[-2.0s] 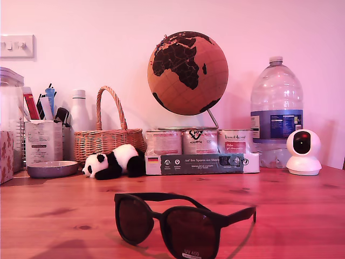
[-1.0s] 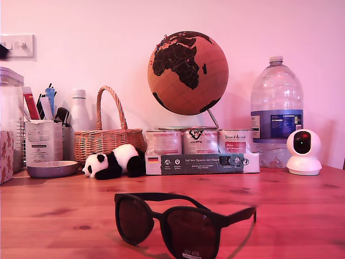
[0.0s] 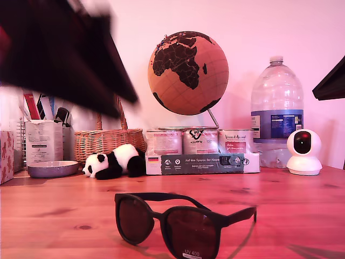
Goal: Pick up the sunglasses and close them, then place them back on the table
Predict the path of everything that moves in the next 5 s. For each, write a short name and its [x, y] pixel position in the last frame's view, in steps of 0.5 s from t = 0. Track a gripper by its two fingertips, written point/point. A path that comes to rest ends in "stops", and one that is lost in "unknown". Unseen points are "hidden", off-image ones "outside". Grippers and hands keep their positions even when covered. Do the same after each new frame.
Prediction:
black sunglasses: [181, 224] [181, 224] [181, 224] [179, 225] [169, 226] [160, 212] [161, 181] [169, 179] [155, 173] [172, 165] [179, 158]
robot's left gripper: [135, 109]/[121, 121] [168, 150]/[156, 160] [168, 203]/[154, 216] [163, 226]/[149, 240] [160, 236]/[158, 238] [151, 236]/[148, 238] [161, 187]/[160, 188] [183, 176]/[182, 177] [162, 178]/[162, 179] [182, 170]/[181, 171] [186, 166]/[185, 168]
robot's right gripper: [315, 97]/[316, 97] [315, 96]/[316, 97] [313, 92]/[314, 93] [311, 91]/[312, 91] [309, 89]/[310, 90] [300, 123]/[305, 129] [272, 132]/[279, 146] [264, 125]/[269, 142] [254, 113]/[260, 140] [225, 106]/[230, 132] [213, 119]/[220, 143]

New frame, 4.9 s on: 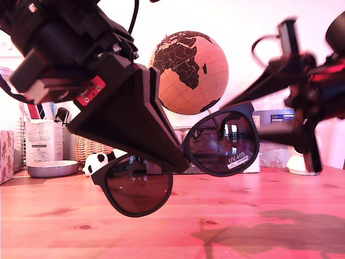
black sunglasses: [178, 159] [186, 155] [191, 149] [191, 150] [191, 149] [189, 147] [188, 145] [195, 136] [203, 125] [211, 114] [211, 92]
robot's left gripper: [186, 166]/[185, 168] [190, 163]/[190, 164] [202, 154]/[202, 156] [199, 157]/[199, 159] [200, 156]/[200, 157] [197, 152]/[197, 153] [195, 151]/[195, 153] [200, 134]/[200, 135] [210, 125]/[210, 126] [214, 120]/[214, 121] [224, 81]/[225, 81]
robot's right gripper: [219, 110]/[225, 133] [200, 128]/[206, 149] [167, 114]/[174, 135] [201, 118]/[209, 141] [225, 101]/[229, 124] [249, 104]/[252, 128] [235, 84]/[235, 86] [235, 82]/[235, 83] [216, 82]/[215, 83] [193, 100]/[192, 101] [217, 147]/[217, 147]

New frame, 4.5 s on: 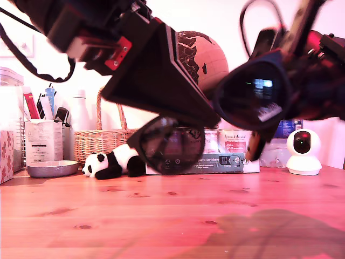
black sunglasses: [211, 114] [211, 92] [210, 70] [209, 47] [210, 49] [211, 49] [209, 55] [202, 71] [185, 97] [169, 123] [155, 135]
robot's left gripper: [214, 120]/[214, 121] [224, 81]/[225, 81] [222, 62]/[223, 61] [219, 38]/[220, 36] [219, 38]/[220, 36] [219, 38]/[221, 36] [217, 51]/[218, 50] [204, 72]/[205, 71] [188, 93]/[189, 92] [183, 112]/[184, 111] [168, 126]/[169, 125]
robot's right gripper: [193, 100]/[192, 101] [217, 147]/[217, 147] [214, 149]/[215, 150] [199, 113]/[206, 132] [191, 92]/[196, 114] [185, 68]/[188, 92] [180, 26]/[176, 59] [185, 18]/[180, 52] [184, 54]/[186, 77] [191, 65]/[192, 69] [191, 60]/[192, 60]

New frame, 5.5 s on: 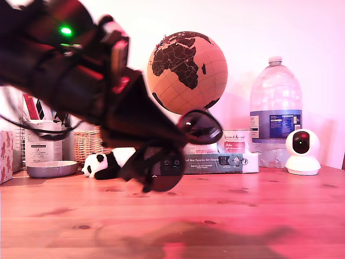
black sunglasses: [171, 151] [170, 179] [168, 202] [163, 220] stops
robot's left gripper: [185, 144]/[186, 142] [193, 169]/[194, 167] [183, 198]/[184, 196] [172, 219]/[182, 207] [160, 215]/[171, 203] [141, 138]/[142, 137] [125, 129]/[125, 129] [75, 109]/[75, 109] outside outside outside
robot's right gripper: outside [276, 45]/[276, 45] [293, 60]/[293, 60] [291, 58]/[291, 58] [285, 62]/[285, 62] [294, 59]/[295, 59] outside outside outside outside outside

